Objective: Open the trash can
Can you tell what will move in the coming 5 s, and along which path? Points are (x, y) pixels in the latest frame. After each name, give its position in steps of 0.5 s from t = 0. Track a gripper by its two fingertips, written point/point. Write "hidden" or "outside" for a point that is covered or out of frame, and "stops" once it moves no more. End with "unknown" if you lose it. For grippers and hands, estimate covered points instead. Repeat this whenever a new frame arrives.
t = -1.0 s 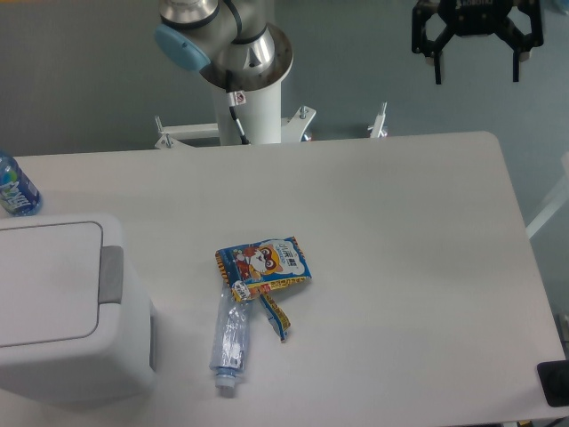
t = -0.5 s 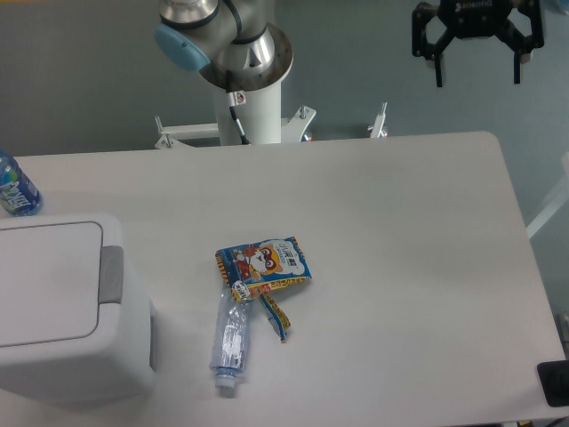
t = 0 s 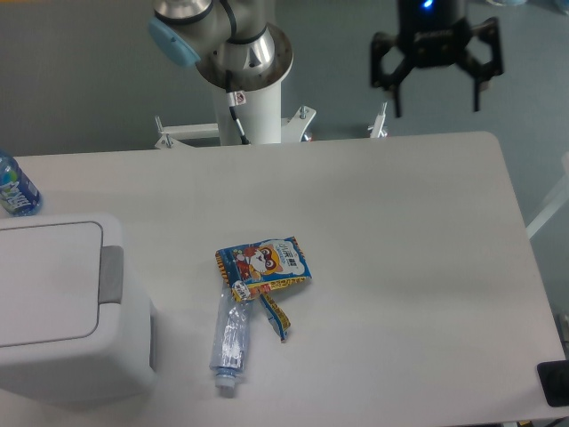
gripper: (482, 104)/(409, 112) (386, 165)/(315, 175) (307, 217)/(236, 227) (271, 264)/(199, 276) (226, 274)/(154, 284) (197, 271)/(127, 278) (195, 271)/(124, 278) (195, 271)/(124, 278) (192, 272)/(121, 279) stops

